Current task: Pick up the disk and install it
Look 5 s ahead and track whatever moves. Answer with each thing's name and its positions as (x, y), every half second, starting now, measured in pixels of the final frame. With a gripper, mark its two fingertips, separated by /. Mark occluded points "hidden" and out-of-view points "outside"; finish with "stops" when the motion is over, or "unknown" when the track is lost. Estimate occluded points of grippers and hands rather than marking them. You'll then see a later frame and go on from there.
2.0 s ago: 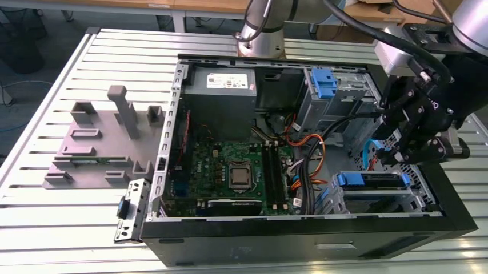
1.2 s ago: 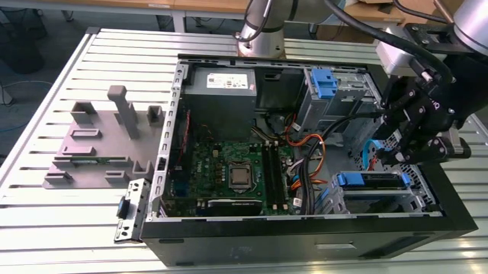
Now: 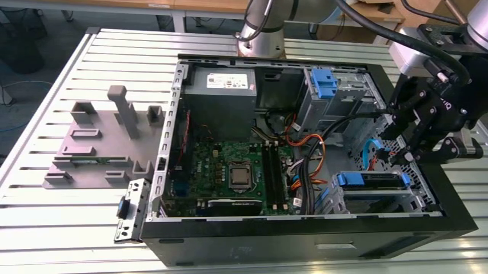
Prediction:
black robot gripper: (383, 136)/(393, 161) (383, 136)/(393, 161) (382, 138)/(391, 162) (380, 140)/(390, 165) (380, 142)/(389, 167) (379, 144)/(388, 168) (379, 146)/(388, 170) (379, 149)/(388, 174) (378, 151)/(387, 175) (378, 153)/(385, 175) (379, 156)/(384, 171)

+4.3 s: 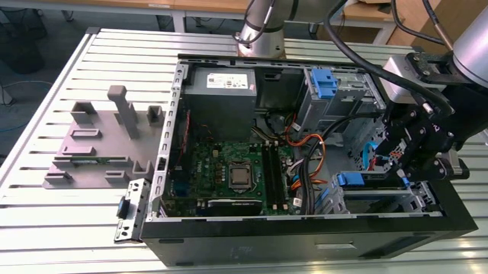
black robot gripper: (377, 151)/(386, 177) (378, 154)/(384, 172) (379, 157)/(383, 168) (380, 160)/(382, 165) (380, 160)/(382, 165) (380, 161)/(382, 166) (380, 162)/(382, 168) stops

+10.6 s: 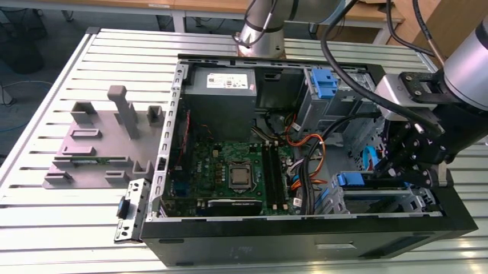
black robot gripper: (375, 167)/(377, 173) (374, 168)/(376, 173) (373, 168)/(375, 174) (373, 169)/(375, 174) (373, 169)/(375, 174) (373, 169)/(375, 174) (373, 168)/(376, 174) (375, 166)/(378, 173) (379, 163)/(382, 171) (381, 161)/(384, 170) (382, 160)/(386, 169)

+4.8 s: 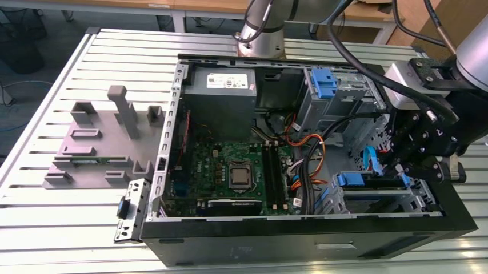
black robot gripper: (382, 161)/(385, 169) (383, 160)/(386, 168) (384, 160)/(387, 168) (384, 160)/(387, 168) (384, 160)/(387, 168) (385, 160)/(388, 168) (386, 159)/(389, 167) (388, 156)/(392, 165) (391, 156)/(394, 164) (393, 156)/(396, 164) (396, 156)/(399, 165)

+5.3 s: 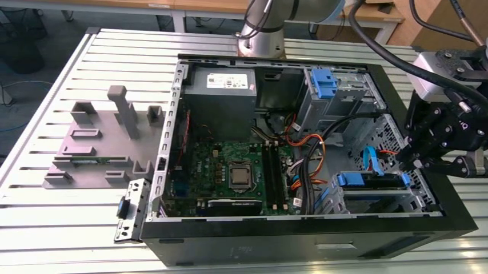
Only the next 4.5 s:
black robot gripper: (398, 157)/(401, 165) (397, 154)/(402, 167) (396, 152)/(403, 169) (395, 149)/(404, 170) (394, 147)/(405, 172) stops

